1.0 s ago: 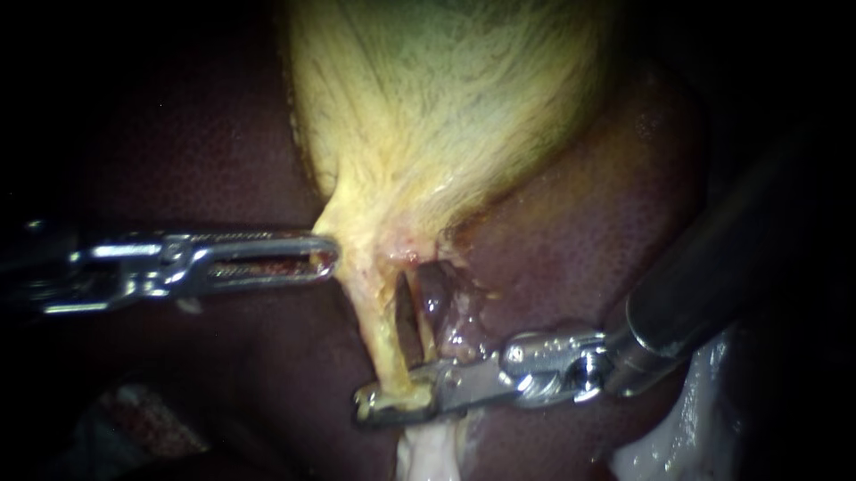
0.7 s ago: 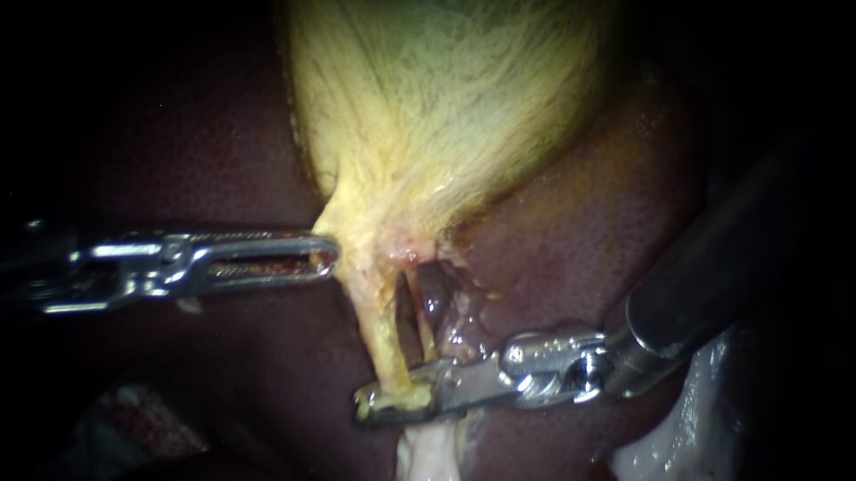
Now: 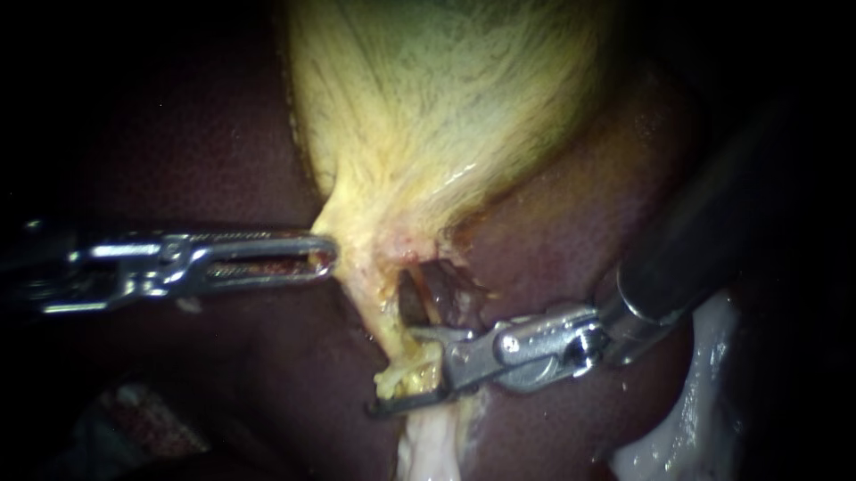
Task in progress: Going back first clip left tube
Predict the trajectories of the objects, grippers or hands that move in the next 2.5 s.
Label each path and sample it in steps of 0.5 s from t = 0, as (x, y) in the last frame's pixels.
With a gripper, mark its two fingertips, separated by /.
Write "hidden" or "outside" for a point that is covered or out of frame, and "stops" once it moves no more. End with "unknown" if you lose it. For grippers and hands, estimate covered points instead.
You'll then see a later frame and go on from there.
pale cystic duct tube: (388, 330) (388, 329) (388, 330) (398, 330) (407, 331) (417, 331)
left gripper: (337, 246)/(334, 265) (336, 247)/(333, 266) (334, 243)/(332, 262) (359, 244)/(356, 262) (383, 245)/(381, 263) (408, 246)/(405, 263)
right gripper: (395, 331)/(370, 408) (404, 325)/(399, 405) (484, 289)/(483, 370) (498, 286)/(498, 370) (512, 284)/(513, 370) (526, 282)/(528, 370)

